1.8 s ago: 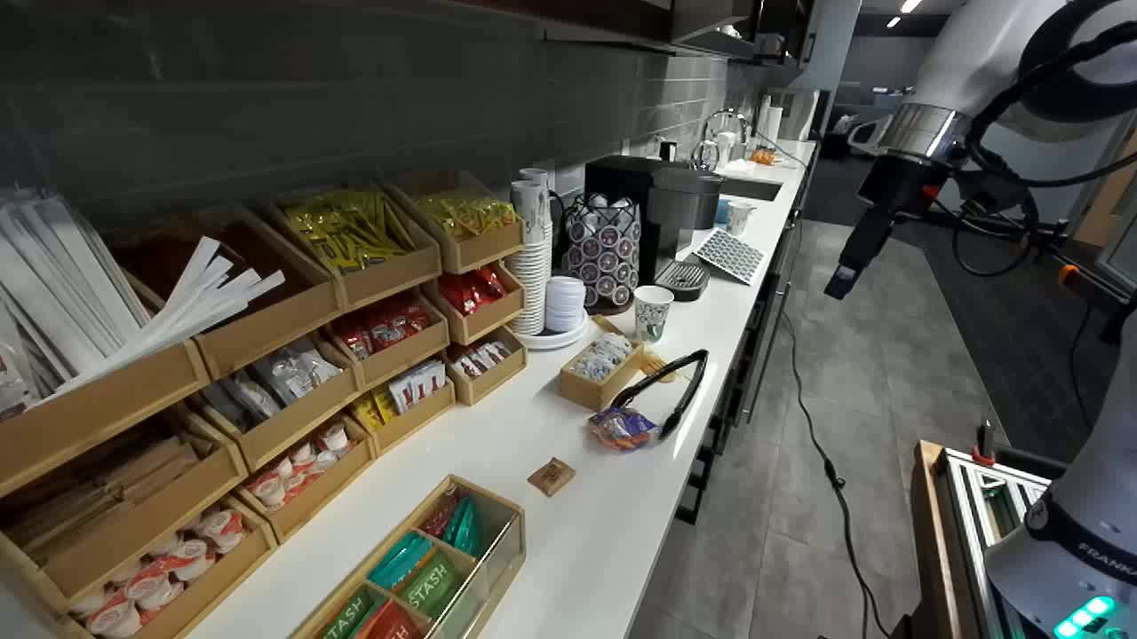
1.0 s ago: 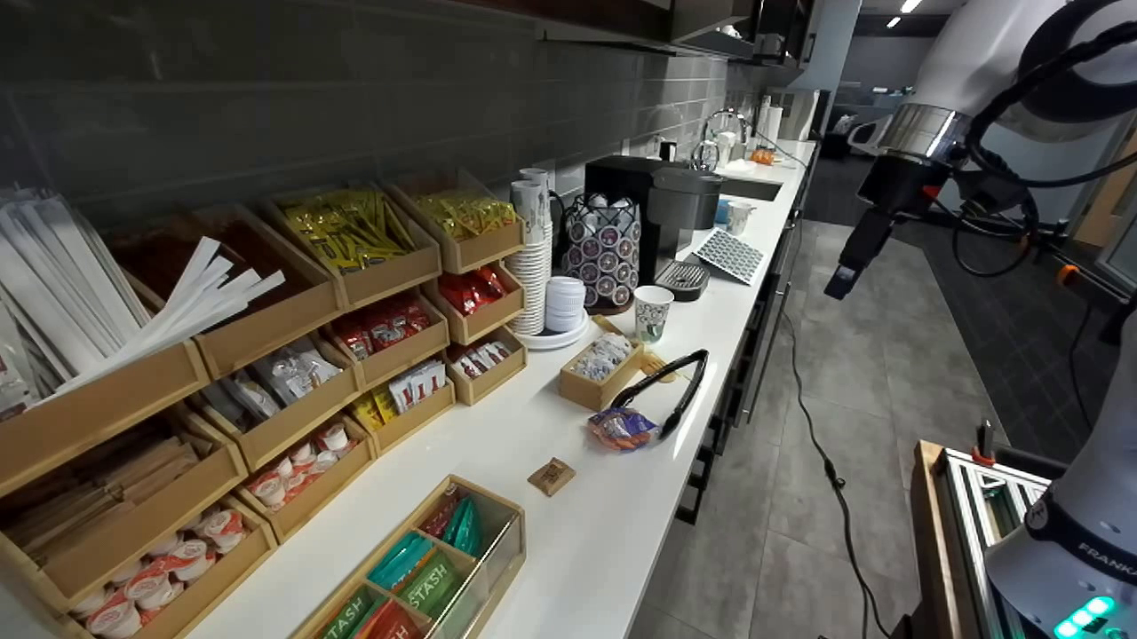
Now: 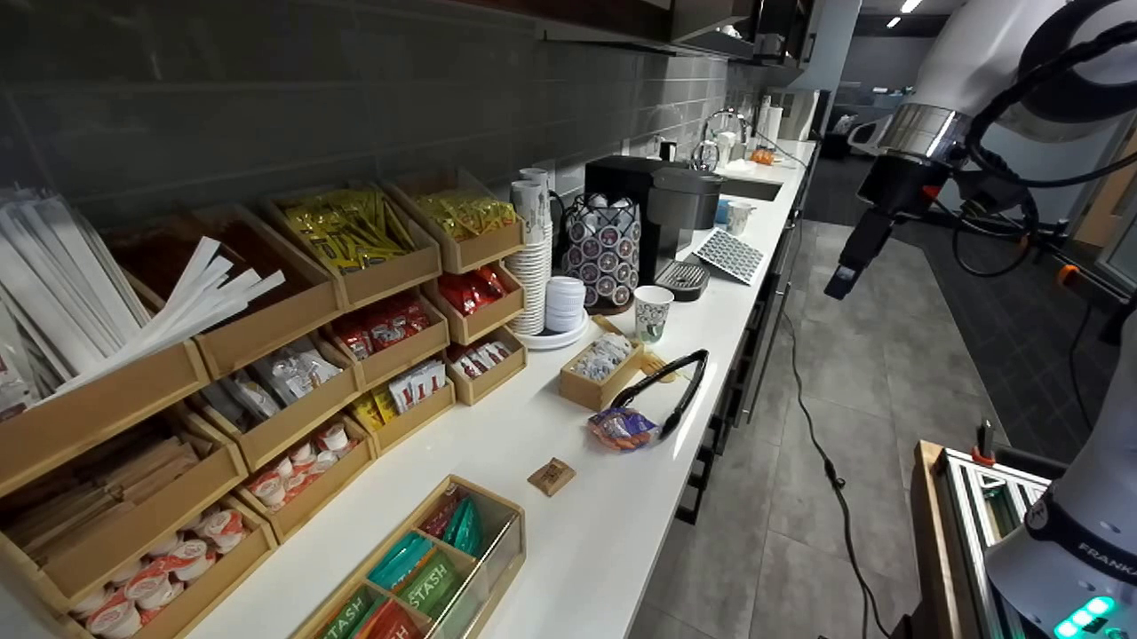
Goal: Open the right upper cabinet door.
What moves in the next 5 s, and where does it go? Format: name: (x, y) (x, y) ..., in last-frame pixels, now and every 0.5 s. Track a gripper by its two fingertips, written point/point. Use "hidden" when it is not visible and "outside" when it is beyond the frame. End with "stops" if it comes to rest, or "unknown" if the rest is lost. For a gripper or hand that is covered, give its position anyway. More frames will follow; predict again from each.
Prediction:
gripper: (838, 291)/(831, 299) (838, 291)/(831, 299) (838, 291)/(831, 299) (838, 291)/(831, 299) (847, 249)/(842, 258) (863, 118)/(855, 123) (806, 69)/(783, 71) (797, 37)/(770, 36) (775, 16)/(735, 16) outside outside

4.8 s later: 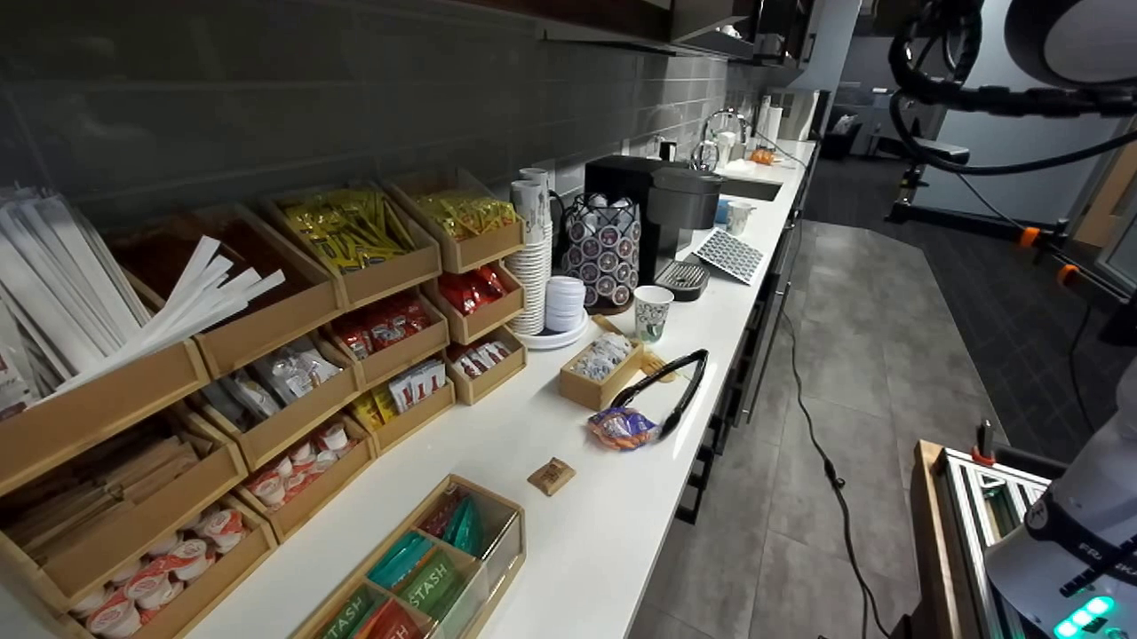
upper cabinet door with gray inner face: (707, 18) (721, 17) (737, 16) (756, 18) (759, 20) (764, 20) (778, 20) (799, 20) (819, 20) (834, 20) (847, 20)

